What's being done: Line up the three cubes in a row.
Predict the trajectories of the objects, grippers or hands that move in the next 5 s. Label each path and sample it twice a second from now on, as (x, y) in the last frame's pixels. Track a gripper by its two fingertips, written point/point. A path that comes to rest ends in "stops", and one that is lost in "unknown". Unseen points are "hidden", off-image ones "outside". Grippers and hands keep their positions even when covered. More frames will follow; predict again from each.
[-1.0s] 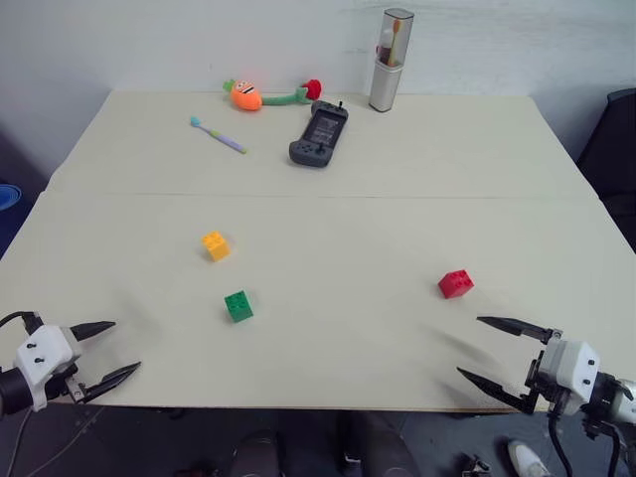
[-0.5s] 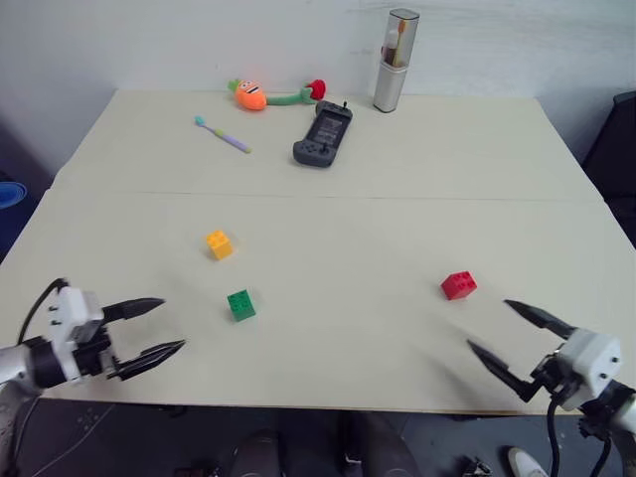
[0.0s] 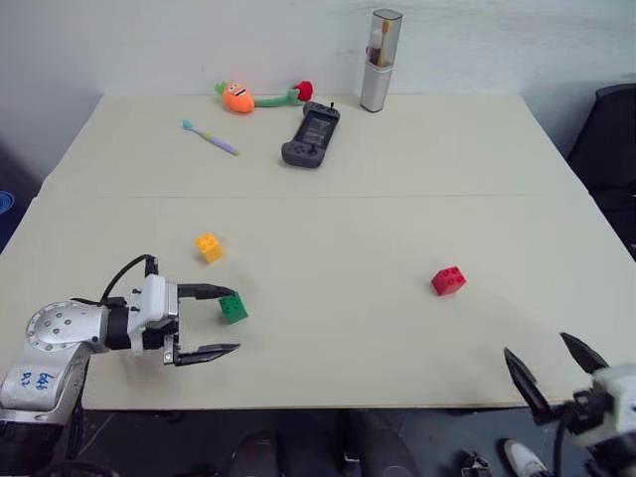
red toy block: (448, 281) (458, 285) (413, 295) (378, 314) (380, 314) stops
green toy block: (234, 307) (240, 305) (237, 306) (240, 305) (240, 305) (242, 304) (240, 304) (249, 306) (311, 308) (328, 311) (327, 312)
yellow toy block: (209, 247) (218, 244) (214, 245) (217, 243) (217, 243) (219, 243) (217, 243) (219, 243) (224, 241) stops
left gripper: (237, 292)/(240, 345) (242, 295)/(250, 348) (241, 295)/(249, 347) (238, 298)/(246, 352) (203, 306)/(218, 354) (126, 322)/(155, 354) (215, 290)/(233, 326) (251, 293)/(263, 318) (315, 295)/(321, 319) (331, 298)/(336, 329) (301, 279)/(311, 313)
right gripper: (560, 333)/(505, 348) (488, 270)/(445, 281) (420, 279)/(404, 299) (369, 297)/(373, 326) (381, 287)/(385, 331) (432, 273)/(422, 323) (415, 270)/(410, 329) (425, 284)/(421, 344) (435, 293)/(427, 353) (436, 289)/(425, 349) (427, 278)/(415, 337)

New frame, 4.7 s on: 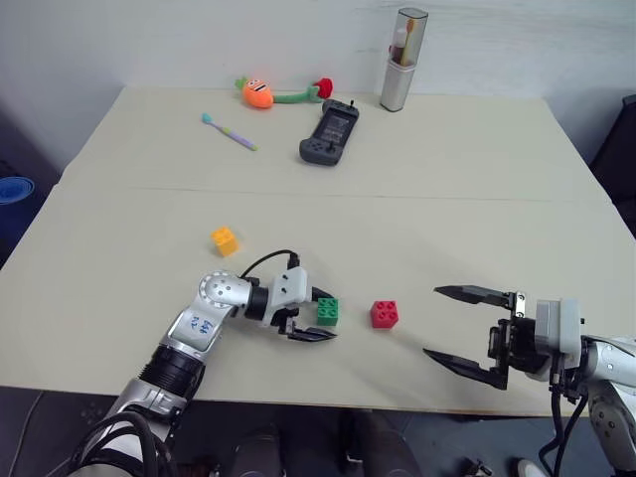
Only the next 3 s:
yellow toy block: (225, 241) (224, 241) (223, 241) (223, 247) (237, 272) (252, 296) (258, 306)
left gripper: (334, 298)/(337, 335) (280, 266)/(293, 299) (225, 235)/(250, 262) (207, 223)/(234, 246) (236, 255)/(250, 277) (265, 286)/(267, 308) (277, 300)/(274, 321)
right gripper: (433, 289)/(422, 349) (423, 271)/(409, 329) (413, 252)/(396, 310) (410, 240)/(389, 296) (417, 254)/(397, 309) (424, 267)/(404, 322) (427, 271)/(406, 326)

